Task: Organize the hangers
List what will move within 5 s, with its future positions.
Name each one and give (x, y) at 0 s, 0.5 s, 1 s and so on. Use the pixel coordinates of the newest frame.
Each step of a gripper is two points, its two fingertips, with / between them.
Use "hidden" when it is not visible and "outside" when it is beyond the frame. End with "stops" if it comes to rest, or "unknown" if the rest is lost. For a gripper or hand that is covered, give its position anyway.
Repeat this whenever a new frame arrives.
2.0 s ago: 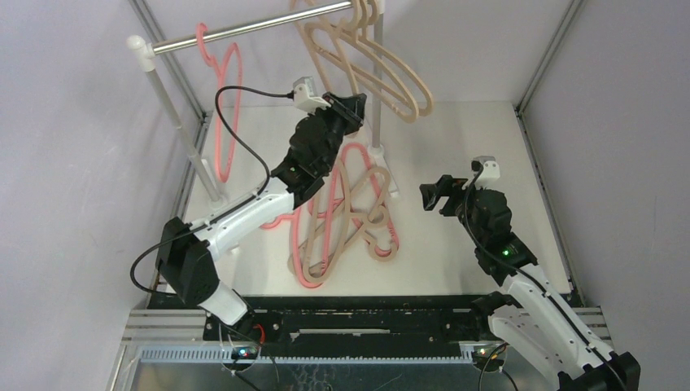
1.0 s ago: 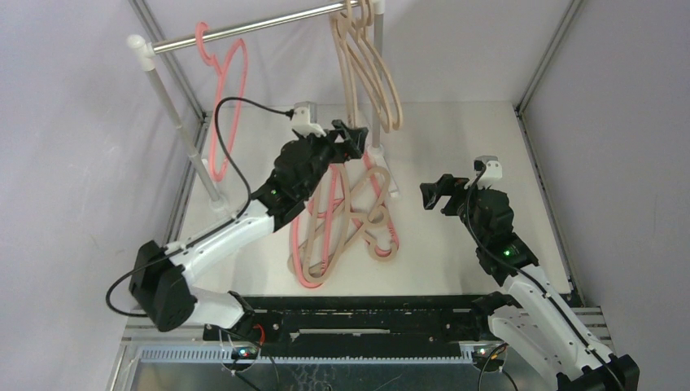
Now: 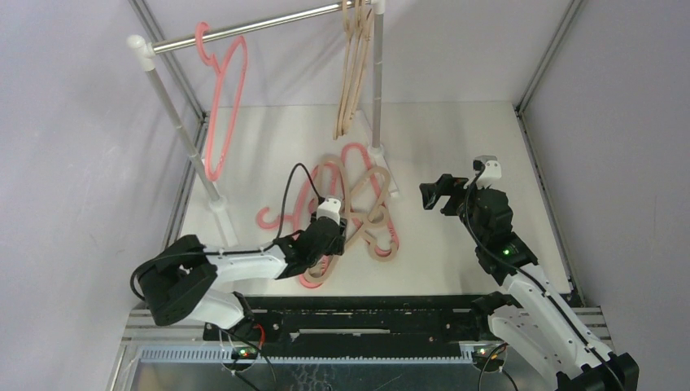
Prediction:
beige hanger: (333, 219) (332, 218) (333, 219) (335, 219) (336, 211) (328, 210) (306, 191) (295, 163) (296, 157) (291, 169) (283, 148)
robot's left gripper: (331, 233)/(345, 236) (333, 235)/(346, 239) (334, 238)/(348, 243) (341, 236)/(353, 240) (344, 237)/(347, 238) (330, 237)/(332, 238) (314, 219)/(317, 220) (305, 184)/(308, 184) (306, 183)/(308, 183) (298, 188)/(301, 188) (279, 173)/(281, 172)

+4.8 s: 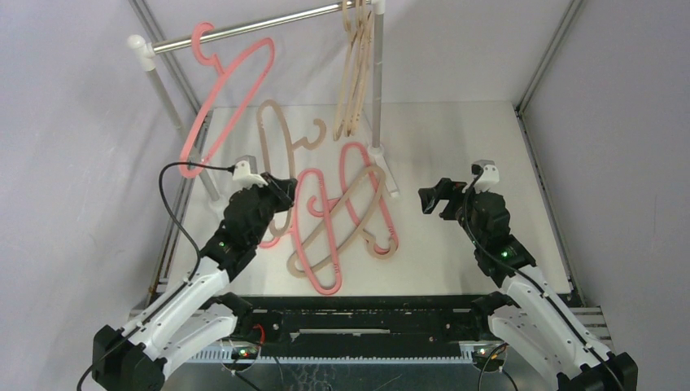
beige hanger: (346, 68) (348, 68) (348, 68) (349, 67) (351, 66) (357, 64) (364, 64) stops
beige hanger: (281, 162) (285, 122) (302, 86) (312, 64) (319, 55) (333, 54) (348, 59) (359, 69) (357, 66) stops
robot's left gripper: (291, 180)/(293, 179) (288, 146)/(290, 145) (314, 110)/(315, 109) (313, 85)/(314, 84) (323, 72)/(324, 71) (342, 71)/(343, 69) (349, 77)/(358, 71) (327, 110)/(347, 105) (317, 211)/(338, 211) (289, 223)/(310, 218) (264, 244)/(285, 236)
robot's right gripper: (421, 189)/(449, 191) (421, 186)/(449, 188) (421, 187)/(449, 190) (421, 188)/(450, 191) (423, 187)/(452, 191) (425, 187)/(454, 191) (427, 187)/(455, 191) (427, 187)/(455, 191) (425, 188)/(453, 192) (370, 212)/(396, 203) (313, 245)/(335, 230)

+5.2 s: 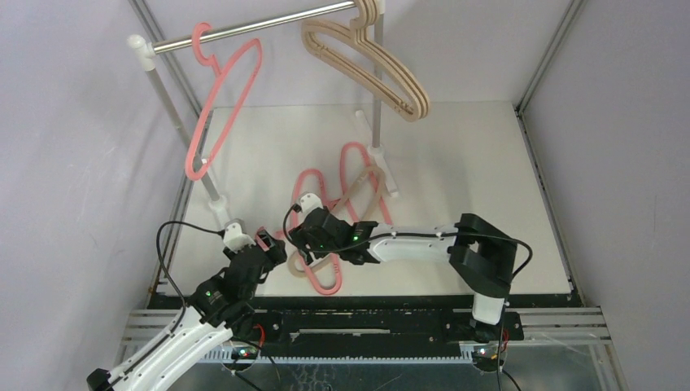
pink hanger: (310, 232) (310, 232) (309, 229) (331, 180) (310, 144) (289, 103) (285, 91) (277, 73) (271, 60) (266, 72) (256, 97)
robot's right gripper: (299, 252)/(318, 237) (300, 264)/(315, 252) (311, 255)/(311, 255) (333, 204)/(333, 204) (327, 185)/(327, 185) (289, 138)/(289, 138) (284, 126)/(284, 126) (279, 111)/(279, 111) (268, 96)/(268, 96) (267, 103)/(269, 103) (287, 135)/(302, 136)

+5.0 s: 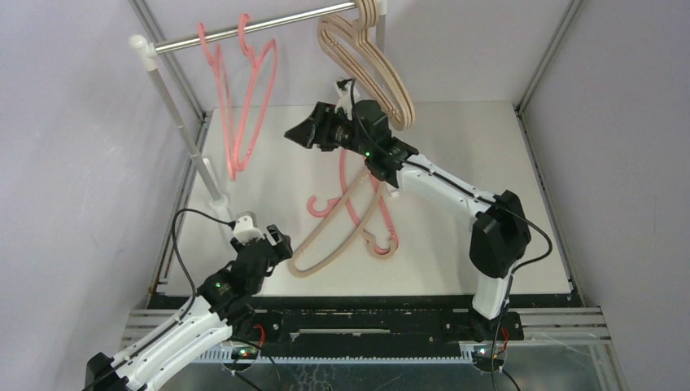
pink hanger: (256, 97) (264, 92) (260, 95) (261, 95) (263, 93) (262, 93) (262, 94) (267, 90) (267, 93) (266, 88) (266, 87)
beige hanger: (344, 224) (344, 224) (344, 224) (344, 224) (343, 220) (339, 205) (335, 191) (327, 180) (337, 151) (345, 116) (356, 86)
robot's left gripper: (264, 244)/(287, 237) (278, 246)/(301, 244) (306, 241)/(329, 246) (320, 247)/(339, 256) (341, 250)/(358, 260) (353, 256)/(353, 256) (337, 220)/(337, 220) (330, 208)/(330, 208) (344, 179)/(344, 179) (355, 150)/(355, 150) (372, 112)/(372, 112)
robot's right gripper: (286, 134)/(300, 135) (331, 172)/(351, 168) (383, 206)/(403, 206) (408, 203)/(427, 206) (413, 205)/(431, 208) (418, 206)/(436, 210) (420, 206)/(438, 211) (420, 208)/(437, 212) (421, 206)/(438, 211) (424, 204)/(441, 209) (428, 202)/(445, 207)

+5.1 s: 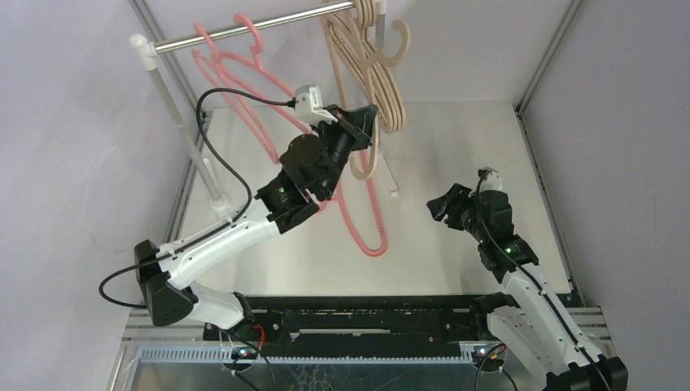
beige hanger: (357, 82) (352, 83) (334, 84) (318, 63) (318, 63) (326, 66) (344, 73) stops
robot's left gripper: (373, 106)/(373, 106) (369, 109)/(369, 109) (345, 103)/(345, 103) (340, 72)/(340, 72) (339, 74)/(339, 74) (341, 81)/(353, 70) (325, 126)/(348, 118) (329, 204)/(352, 203) (311, 227)/(334, 224) (294, 241)/(317, 238) (292, 242)/(316, 238)
robot's right gripper: (429, 202)/(446, 207) (430, 205)/(447, 210) (430, 205)/(447, 210) (431, 209)/(448, 213) (433, 210)/(451, 214) (435, 210)/(454, 216) (432, 210)/(457, 217) (414, 220)/(439, 223) (367, 221)/(391, 213) (348, 230)/(366, 222) (350, 229)/(358, 225)

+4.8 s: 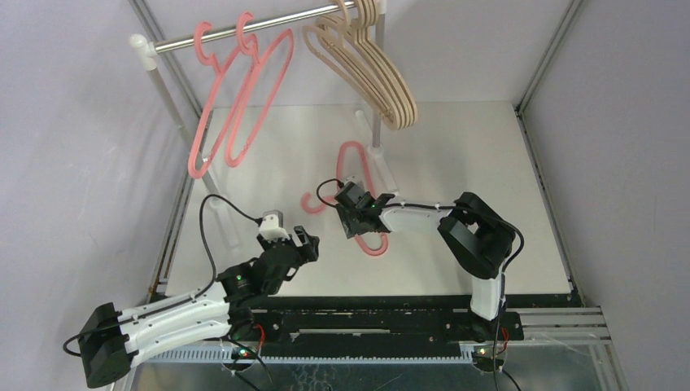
pink hanger: (355, 200) (356, 199) (361, 166) (351, 162) (325, 125) (307, 97) (297, 78) (290, 69) (277, 83) (285, 84) (289, 86)
robot's right gripper: (349, 231)/(366, 224) (355, 226)/(355, 226) (359, 191)/(359, 191) (352, 190)/(352, 190) (329, 163)/(329, 163) (304, 123)/(304, 123) (301, 110)/(301, 110) (289, 96)/(289, 96) (294, 113)/(312, 119) (339, 171)/(366, 168) (406, 195)/(435, 192)

